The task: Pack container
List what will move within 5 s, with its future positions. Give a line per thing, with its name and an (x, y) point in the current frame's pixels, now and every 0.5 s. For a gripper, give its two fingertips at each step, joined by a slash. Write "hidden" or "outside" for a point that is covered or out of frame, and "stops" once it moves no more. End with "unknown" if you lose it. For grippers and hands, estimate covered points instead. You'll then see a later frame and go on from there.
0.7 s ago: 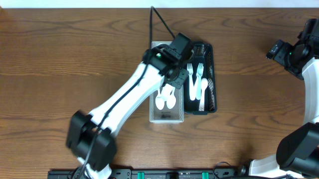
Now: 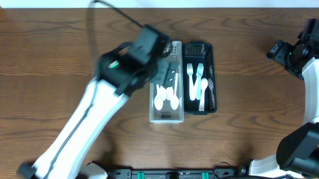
robot's left gripper: (141, 62)/(169, 71) (102, 79)/(132, 97) (65, 74)/(104, 83) (61, 103)/(94, 102) (80, 115)/(107, 114) (84, 120)/(110, 118) (86, 124)/(111, 122) stops
robot's right gripper: (271, 53)/(294, 68) (271, 53)/(294, 68) (271, 53)/(294, 68) (271, 53)/(294, 68) (271, 53)/(294, 68) (271, 53)/(294, 68) (271, 53)/(294, 68) (273, 50)/(296, 65) (274, 52)/(308, 65) (257, 96)/(284, 107) (249, 105)/(274, 115)

